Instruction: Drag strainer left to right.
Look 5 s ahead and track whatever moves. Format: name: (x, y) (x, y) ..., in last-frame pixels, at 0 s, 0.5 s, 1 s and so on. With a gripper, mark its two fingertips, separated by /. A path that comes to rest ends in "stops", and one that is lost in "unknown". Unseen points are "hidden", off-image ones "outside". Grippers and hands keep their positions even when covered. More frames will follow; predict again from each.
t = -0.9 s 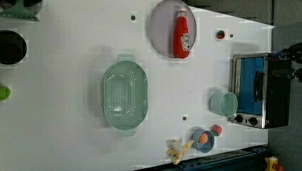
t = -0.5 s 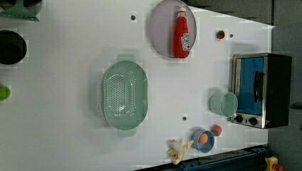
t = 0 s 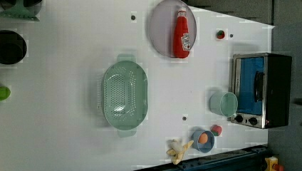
green oval strainer: (124, 95) (124, 95) (124, 95) (124, 95) (128, 95) (129, 94) (140, 88) (155, 86) (169, 88) (187, 88) (199, 91)
black robot gripper: (294, 102)/(301, 130) (181, 100)/(198, 121) (139, 97)/(150, 121) (127, 89)/(132, 113) (125, 88)/(129, 110) (129, 86)/(132, 108) (143, 76)/(144, 97) (159, 73)/(158, 94) (174, 76)/(173, 96) (190, 76)/(189, 96) (200, 79)/(200, 98)

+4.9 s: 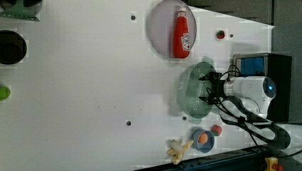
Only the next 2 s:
green oval strainer: (198, 90) (202, 91) (205, 92) stops
black robot gripper: (199, 79)/(199, 98) (202, 79)/(205, 98) (217, 80)/(224, 100) (262, 85)/(271, 106) (295, 90)/(301, 112)

